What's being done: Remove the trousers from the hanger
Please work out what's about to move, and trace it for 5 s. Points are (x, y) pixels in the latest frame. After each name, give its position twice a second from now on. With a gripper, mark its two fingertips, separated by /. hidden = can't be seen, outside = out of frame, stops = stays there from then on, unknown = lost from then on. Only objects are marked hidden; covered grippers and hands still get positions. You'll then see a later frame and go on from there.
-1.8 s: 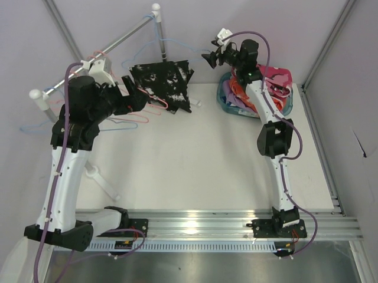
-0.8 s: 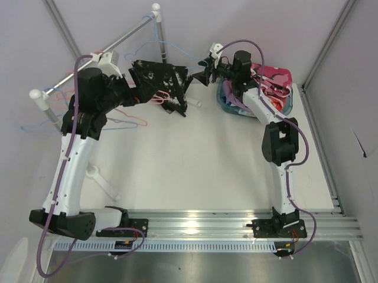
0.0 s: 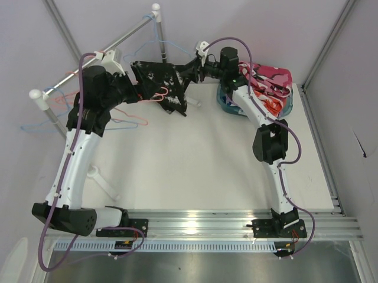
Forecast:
black and white patterned trousers: (163, 85) (163, 85) (163, 85) (163, 85) (163, 85) (159, 84) (153, 87) (146, 94) (141, 101) (140, 105) (141, 108)
light blue wire hanger: (162, 50) (162, 50) (162, 50) (162, 50) (162, 50) (158, 50) (151, 56) (141, 64) (135, 71) (134, 74) (135, 75)
robot's left gripper: (142, 89)/(159, 85) (141, 89)/(159, 86) (141, 89)/(159, 86) (143, 91)/(161, 87) (144, 92)/(161, 88) (143, 92)/(161, 89) (136, 91)/(154, 88) (125, 86)/(144, 79) (135, 79)/(149, 65) (140, 76)/(153, 61) (144, 70)/(149, 63)
robot's right gripper: (182, 74)/(185, 67) (184, 73)/(190, 61) (195, 53)/(202, 41) (197, 59)/(202, 49) (194, 62)/(199, 53) (191, 63)/(192, 62) (185, 69)/(185, 69) (172, 79)/(172, 79) (168, 86)/(168, 86) (165, 89)/(165, 89) (165, 91)/(165, 91)

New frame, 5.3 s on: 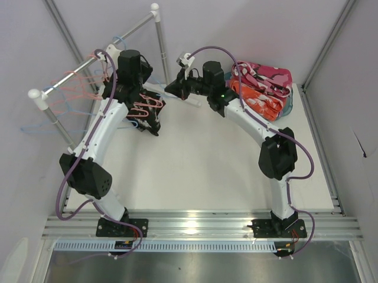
black and white patterned trousers: (141, 108) (143, 110) (154, 98) (163, 99) (172, 104) (174, 109) (171, 109) (172, 107) (168, 104) (173, 96) (178, 95)
light blue wire hanger: (135, 75) (138, 74) (141, 64) (148, 65) (157, 70) (163, 78) (161, 80) (161, 81) (159, 83) (155, 88) (152, 91)
robot's left gripper: (145, 69)/(148, 65) (148, 68)/(148, 68) (146, 58)/(146, 58) (150, 55)/(150, 55) (158, 59)/(158, 59) (169, 71)/(169, 71) (164, 70)/(164, 70) (165, 72)/(165, 72) (165, 76)/(165, 76) (158, 78)/(158, 78) (152, 84)/(152, 84)
robot's right gripper: (165, 90)/(165, 90) (166, 92)/(167, 90) (170, 84)/(172, 82) (179, 97)/(189, 87) (171, 118)/(182, 99) (166, 117)/(180, 98) (167, 122)/(177, 106) (167, 117)/(174, 104) (168, 110)/(168, 109) (173, 95)/(174, 94) (177, 90)/(178, 89)

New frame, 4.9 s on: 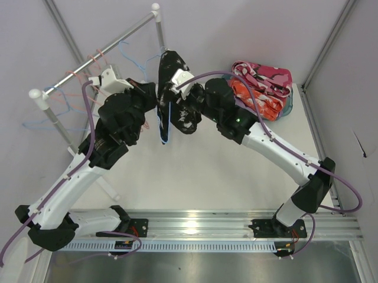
black and white patterned trousers: (177, 96) (180, 91) (177, 100) (169, 112) (179, 99) (193, 74) (237, 47) (290, 29) (313, 38) (292, 45) (272, 50)
light blue wire hanger: (152, 91) (149, 91) (150, 87) (152, 88) (159, 110) (157, 116) (155, 117) (155, 117) (155, 117) (161, 118) (159, 119)
robot's left gripper: (153, 83)/(153, 83) (144, 85)/(144, 85) (149, 78)/(149, 78) (152, 80)/(152, 80) (155, 106)/(155, 106) (153, 113)/(153, 113) (151, 113)/(151, 113) (151, 113)/(151, 113) (153, 112)/(153, 112) (160, 114)/(160, 114) (153, 115)/(153, 115)
robot's right gripper: (176, 90)/(177, 89) (178, 87)/(179, 86) (170, 90)/(171, 88) (170, 91)/(171, 90) (178, 63)/(180, 62) (201, 32)/(202, 31) outside outside (336, 1)/(338, 0) (308, 15)/(310, 14) (257, 41)/(259, 40)

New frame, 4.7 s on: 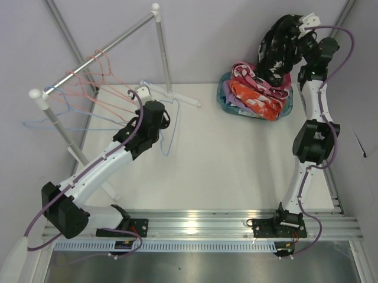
black and white patterned trousers: (280, 50) (265, 50) (256, 51) (256, 52) (256, 52) (254, 53) stops
light blue wire hanger: (162, 118) (156, 121) (155, 120) (159, 112) (155, 97) (150, 87) (147, 72) (144, 64) (142, 68) (138, 70) (137, 68)
robot's left gripper: (160, 114)/(160, 114) (150, 116)/(150, 116) (154, 119)/(154, 119) (157, 106)/(157, 106) (153, 94)/(153, 94) (147, 83)/(147, 83) (143, 67)/(143, 67) (137, 59)/(137, 59) (138, 66)/(138, 66) (141, 71)/(143, 70) (139, 69)/(159, 62)
robot's right gripper: (285, 23)/(287, 22) (254, 48)/(256, 47) (256, 65)/(257, 64) (261, 73)/(281, 60) (275, 41)/(299, 41) (251, 55)/(269, 57) (258, 60)/(278, 61) (266, 70)/(288, 70) (267, 75)/(290, 76) stops

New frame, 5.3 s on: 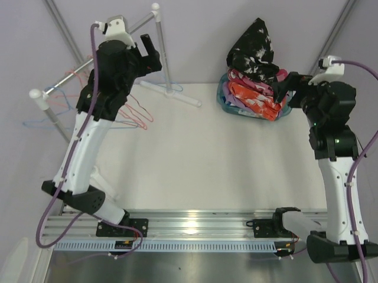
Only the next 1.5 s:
robot's left gripper: (133, 59)/(158, 53) (130, 122)/(151, 128) (132, 152)/(150, 157) (132, 159)/(150, 161)
robot's right gripper: (274, 83)/(299, 85) (268, 128)/(290, 129) (262, 149)/(280, 152) (259, 154)/(276, 157)

